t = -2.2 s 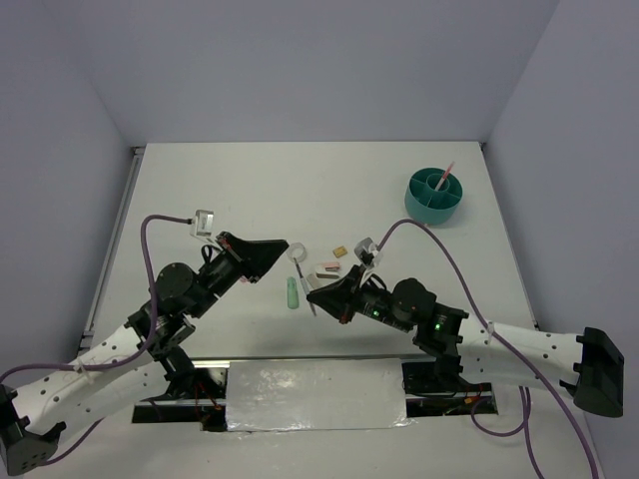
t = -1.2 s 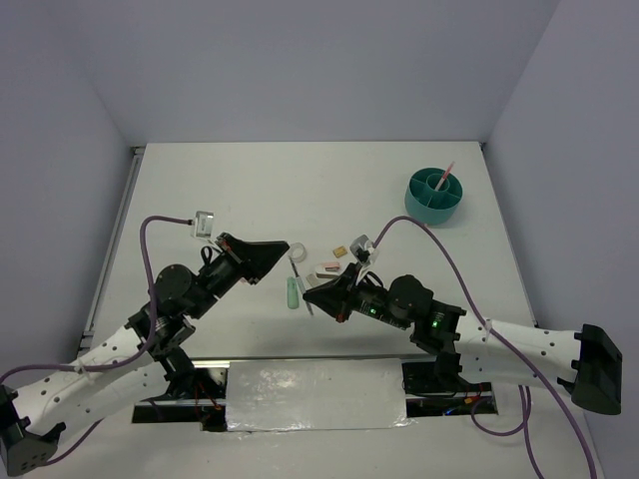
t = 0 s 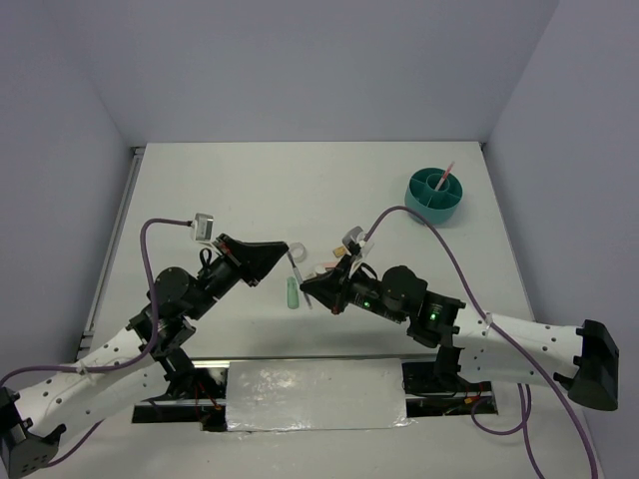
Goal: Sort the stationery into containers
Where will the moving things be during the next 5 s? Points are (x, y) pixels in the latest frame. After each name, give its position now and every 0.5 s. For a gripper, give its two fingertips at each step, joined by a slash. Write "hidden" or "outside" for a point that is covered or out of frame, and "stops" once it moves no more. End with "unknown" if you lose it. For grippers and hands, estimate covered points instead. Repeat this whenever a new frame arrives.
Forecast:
robot's left gripper: (286, 245)/(287, 246) (288, 250)/(297, 256) (294, 256)/(295, 257) (298, 260)/(299, 261) (301, 264)/(302, 266) (294, 248)/(302, 261) (295, 237)/(302, 246) (297, 241)/(300, 246) (296, 241)/(301, 248) (294, 243)/(300, 250) (297, 247)/(298, 249)
robot's right gripper: (302, 282)/(302, 282) (301, 278)/(301, 278) (300, 276)/(300, 276) (289, 286)/(296, 275) (292, 275)/(293, 274) stops

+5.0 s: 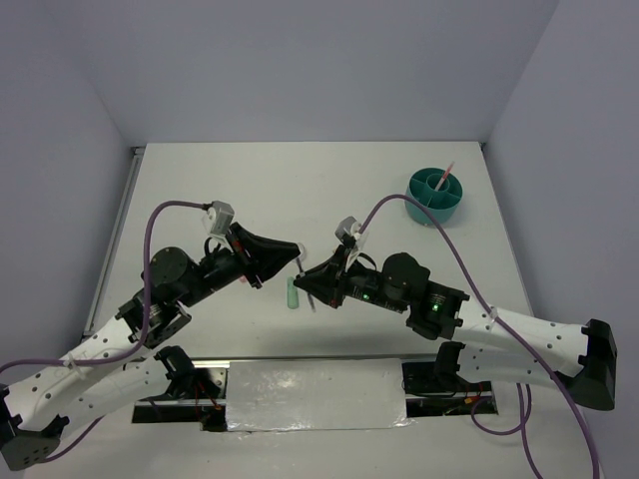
slim grey pen: (305, 279) (305, 268) (300, 257) (297, 239) (382, 177) (438, 154) hidden hidden hidden hidden (443, 177)
robot's left gripper: (297, 247)/(298, 249) (296, 237)/(297, 239) (293, 231)/(295, 233) (283, 230)/(299, 242) (206, 236)/(237, 247) (213, 267)/(245, 280) (218, 268)/(250, 283) (222, 268)/(253, 284) (218, 267)/(250, 282) (159, 261)/(198, 249) (163, 256)/(201, 245)
robot's right gripper: (294, 279)/(295, 277) (294, 265)/(295, 263) (289, 257)/(290, 255) (286, 248)/(287, 246) (369, 172)/(371, 171) (439, 148)/(441, 148) (452, 153)/(454, 153) (441, 162)/(447, 162) (433, 154)/(458, 156) (335, 173)/(368, 163) (322, 249)/(348, 236)

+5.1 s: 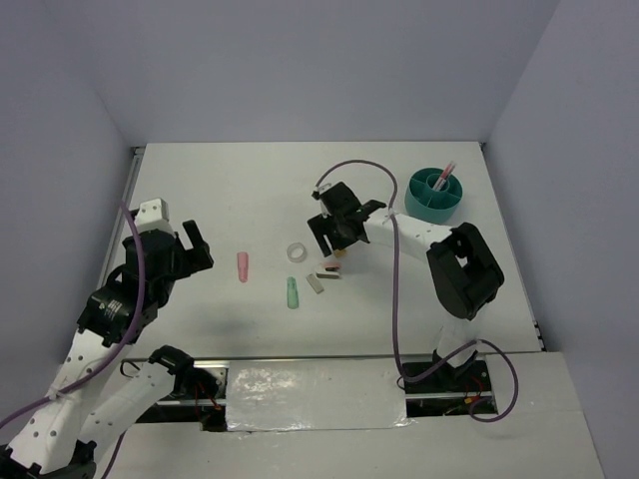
robot's left gripper: (168, 254)/(206, 244) (174, 253)/(212, 246) (177, 252)/(214, 245) (178, 251)/(215, 244) (181, 251)/(217, 247) (184, 251)/(220, 247) (185, 251)/(221, 248) (185, 250)/(221, 247) (182, 250)/(218, 246) (175, 252)/(211, 245) (175, 252)/(212, 245)
robot's right gripper: (325, 251)/(347, 240) (330, 248)/(345, 241) (335, 254)/(343, 250) (340, 230)/(349, 226) (388, 172)/(396, 167) (409, 174)/(417, 168) (421, 172)/(429, 166) (419, 173)/(431, 165) (388, 168)/(409, 156) (319, 262)/(333, 254) (306, 292)/(317, 286)

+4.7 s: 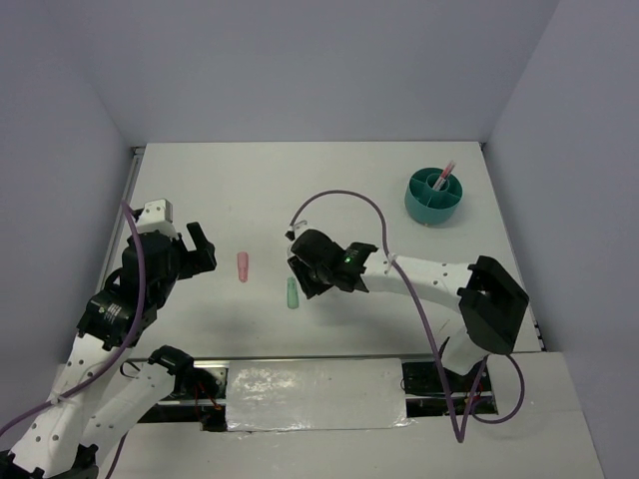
grey rectangular eraser: hidden hidden hidden hidden (316, 274) (329, 216) (373, 193) (417, 170) hidden hidden hidden
robot's right gripper: (304, 288)/(316, 281) (307, 291)/(318, 284) (309, 288)/(322, 279) (307, 285)/(319, 277) (308, 281)/(312, 278) (332, 186)/(337, 184) (418, 156)/(424, 157) (428, 151)/(434, 151) (428, 160)/(434, 160) (423, 164)/(435, 166) (400, 156)/(424, 157)

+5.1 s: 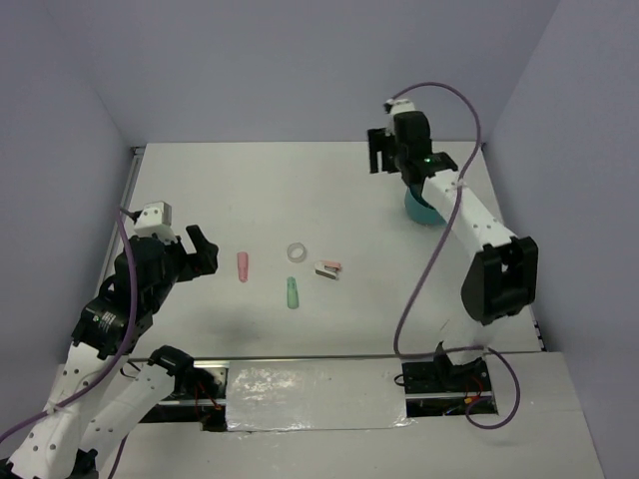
clear tape roll: (297, 252) (297, 252) (297, 252) (297, 253) (297, 253) (309, 227) hidden hidden (426, 181) (425, 183) hidden
robot's right gripper: (372, 161)/(398, 156) (308, 241)/(322, 231) (297, 237)/(306, 233) (294, 246)/(302, 242) (300, 250)/(302, 249) (315, 223)/(315, 223) (418, 181)/(418, 181) (433, 169)/(433, 169) (431, 171)/(432, 171) (431, 179)/(432, 178) (429, 185)/(433, 182)

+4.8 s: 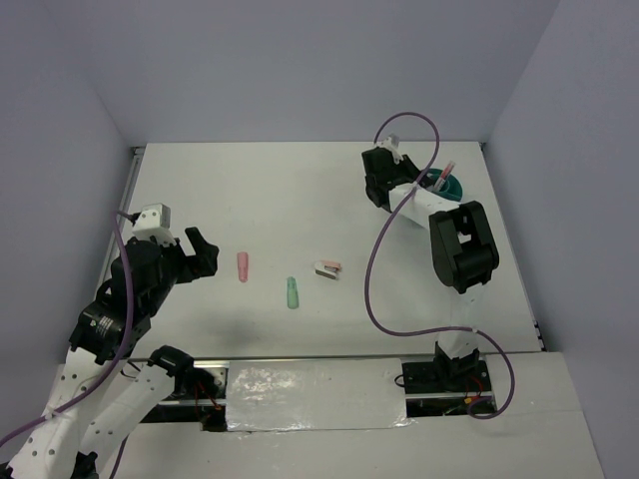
pink highlighter: (243, 266) (243, 266) (243, 266) (243, 266) (243, 266) (243, 266) (242, 266) (258, 257) (276, 258) (280, 261) (298, 239)
robot's left gripper: (180, 251)/(216, 247) (180, 251)/(216, 247) (180, 251)/(216, 247) (179, 251)/(215, 246) (201, 260)/(235, 251) (221, 275)/(249, 269) (236, 266)/(245, 264) (243, 264)/(252, 262) (276, 258)/(283, 262) (278, 256)/(285, 260) (263, 251)/(289, 264)
robot's right gripper: (430, 183)/(433, 181) (427, 189)/(433, 185) (413, 192)/(433, 182) (371, 194)/(402, 184) (330, 226)/(363, 219) (326, 258)/(356, 248) (328, 258)/(357, 247) (322, 248)/(351, 240) (283, 236)/(310, 234) (273, 249)/(285, 247) (295, 228)/(299, 227)

